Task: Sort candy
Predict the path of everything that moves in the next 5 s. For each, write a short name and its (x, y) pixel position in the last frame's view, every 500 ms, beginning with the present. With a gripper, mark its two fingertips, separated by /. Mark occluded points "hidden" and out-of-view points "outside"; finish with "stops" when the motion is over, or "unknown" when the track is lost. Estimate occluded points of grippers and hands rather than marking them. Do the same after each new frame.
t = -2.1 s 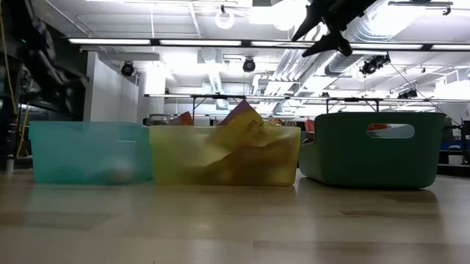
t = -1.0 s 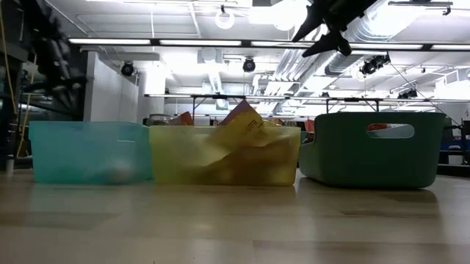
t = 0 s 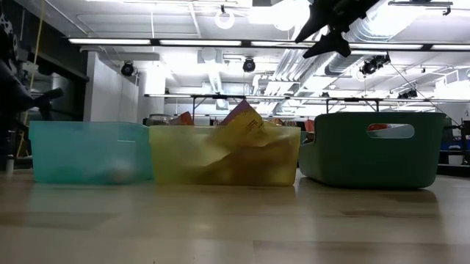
robot's left gripper: (38, 140)/(52, 133) (65, 132)/(74, 123) (36, 106)/(45, 100) (94, 98)/(100, 93) (104, 124)/(110, 121) (91, 117)/(98, 114) (25, 110)/(37, 108) (4, 103)/(20, 103) (48, 114)/(61, 110) (83, 114)/(93, 110) (128, 114)/(136, 110)

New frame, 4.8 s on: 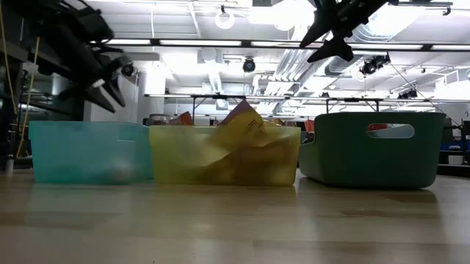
green candy in clear wrapper: hidden hidden hidden hidden hidden hidden hidden hidden hidden (150, 119) (147, 98)
robot's left gripper: (114, 111)/(122, 106) (116, 128)/(125, 129) (103, 148)/(112, 152) (92, 151)/(100, 157) (95, 147)/(101, 154) (101, 149)/(109, 154) (101, 149)/(110, 153) (97, 153)/(106, 157) (98, 161)/(107, 164) (128, 152)/(129, 152) (179, 70)/(179, 70)

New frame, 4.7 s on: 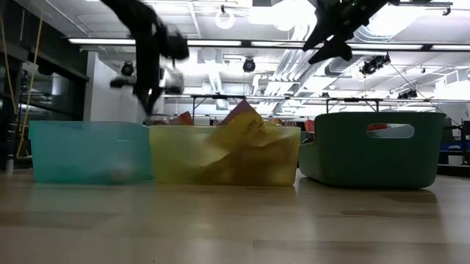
green candy in clear wrapper: (150, 119) (145, 84) (140, 49) (128, 76) hidden hidden hidden hidden hidden hidden hidden
robot's left gripper: (146, 119)/(146, 119) (183, 44)/(183, 44) (138, 30)/(138, 30) (118, 70)/(118, 64) (160, 3)/outside outside (158, 8)/outside (152, 21)/(159, 2) (151, 24)/(158, 6) (150, 17)/outside outside
robot's right gripper: (303, 51)/(309, 63) (298, 36)/(302, 53) (285, 7)/(289, 29) outside/(291, 22) outside/(315, 7) (297, 31)/(308, 48) (289, 78)/(302, 88) (317, 142)/(331, 145) (321, 163)/(335, 163) (322, 163)/(324, 164) (268, 97)/(268, 97)

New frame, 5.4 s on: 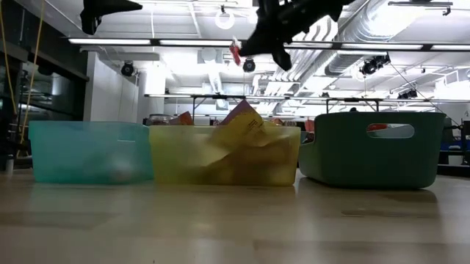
red candy in clear wrapper: (235, 52) (222, 19) hidden (142, 8) (138, 41) hidden hidden hidden hidden hidden hidden
robot's left gripper: (142, 5)/outside (147, 14)/outside (149, 12)/outside (150, 2)/outside outside (152, 2)/outside (152, 2)/outside outside (155, 4)/outside (156, 11)/outside (156, 11)/outside
robot's right gripper: (240, 55)/(240, 55) (227, 21)/(227, 21) outside outside (141, 53)/(141, 53) (137, 52)/(147, 72) (194, 21)/(202, 42) (289, 64)/(305, 72) (336, 131)/(353, 134) (350, 156)/(367, 155) (355, 166)/(364, 165)

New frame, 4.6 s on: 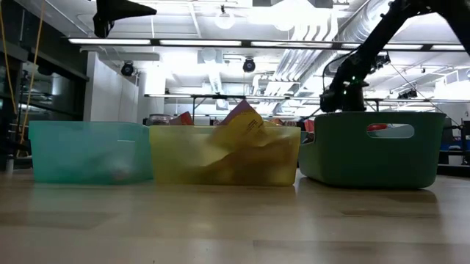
lime candy in clear wrapper: hidden hidden hidden hidden hidden hidden (228, 62) (190, 64) (151, 66) (120, 67) hidden
robot's left gripper: (156, 10)/outside (156, 12)/outside (155, 13)/outside (155, 16)/outside (155, 16)/outside outside outside outside outside outside outside
robot's right gripper: (350, 160)/(368, 159) (358, 165)/(361, 165) (348, 147)/(348, 147) (351, 155)/(361, 154) (352, 170)/(365, 167) (326, 133)/(327, 133) (229, 58)/(229, 58) (126, 33)/(126, 34) (112, 33)/(112, 33) (121, 57)/(128, 69) (143, 49)/(152, 69)

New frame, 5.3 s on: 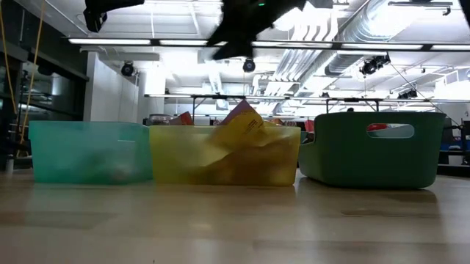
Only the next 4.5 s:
robot's left gripper: outside (145, 7)/outside (146, 8)/outside (146, 7)/outside (145, 8)/outside (146, 9)/outside (147, 11)/outside (147, 8)/outside stops
robot's right gripper: (203, 45)/(209, 57) (284, 62)/(293, 65) (349, 106)/(366, 105) (348, 123)/(364, 122) (357, 142)/(373, 141) (379, 151)/(394, 151) (362, 159)/(378, 160) (365, 159)/(385, 155) (368, 166)/(390, 162) (373, 176)/(395, 177)

